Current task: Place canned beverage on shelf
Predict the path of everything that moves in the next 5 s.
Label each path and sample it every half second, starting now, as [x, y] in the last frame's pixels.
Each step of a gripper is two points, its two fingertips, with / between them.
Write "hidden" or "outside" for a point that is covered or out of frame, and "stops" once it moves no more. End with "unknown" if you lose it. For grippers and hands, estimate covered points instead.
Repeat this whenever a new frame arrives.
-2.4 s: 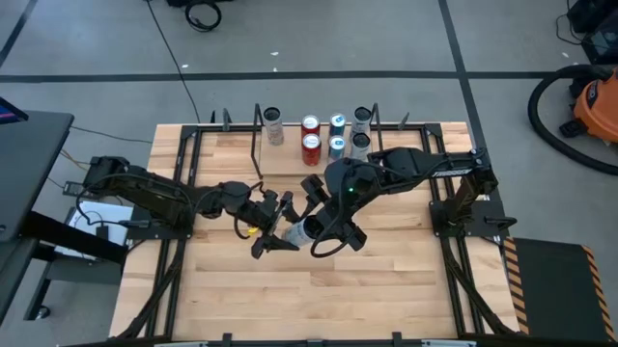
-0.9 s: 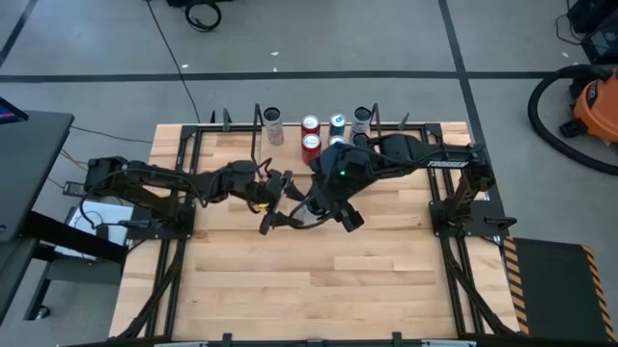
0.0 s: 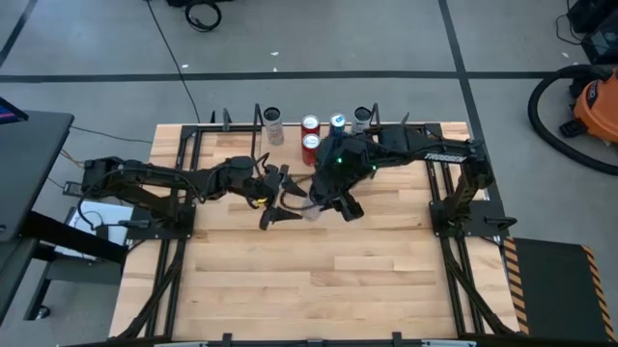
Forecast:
silver beverage can: [315, 204] [299, 185] [285, 167] [282, 157] [282, 151] [283, 150] [282, 150] [277, 150] stops
robot's left gripper: [310, 200]/[303, 220] [288, 182]/[284, 202] [273, 164]/[272, 184] [268, 167]/[268, 185] [268, 166]/[268, 185] [268, 166]/[268, 185] [268, 166]/[268, 185] [267, 167]/[268, 186] [267, 167]/[268, 185] [252, 173]/[249, 193] [219, 187]/[209, 210]
robot's right gripper: [321, 210]/[312, 191] [306, 191]/[298, 172] [290, 173]/[285, 156] [283, 153]/[282, 138] [282, 156]/[281, 141] [282, 150]/[282, 134] [275, 154]/[275, 138] [273, 151]/[273, 136] [271, 150]/[271, 132] [277, 147]/[274, 129] [320, 150]/[312, 124]

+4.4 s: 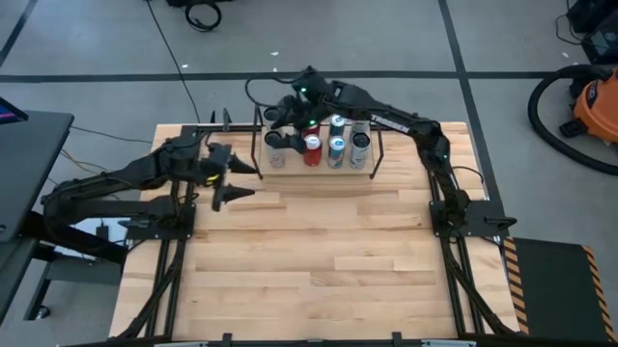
robot's left gripper: [259, 172]/[257, 191] [223, 184]/[214, 207] [221, 202]/[209, 224] [229, 217]/[216, 238] [232, 232]/[216, 251] [233, 233]/[218, 252] [234, 232]/[220, 251] [240, 218]/[231, 239] [241, 213]/[234, 234] stops
robot's right gripper: [273, 147]/[272, 130] [308, 149]/[301, 126] [373, 161]/[366, 131] [395, 180]/[392, 152] [379, 201]/[379, 179] [377, 202]/[378, 181] [376, 206]/[378, 186] [375, 206]/[379, 186] [375, 206]/[378, 187] [375, 212]/[377, 192] [375, 212]/[377, 192]

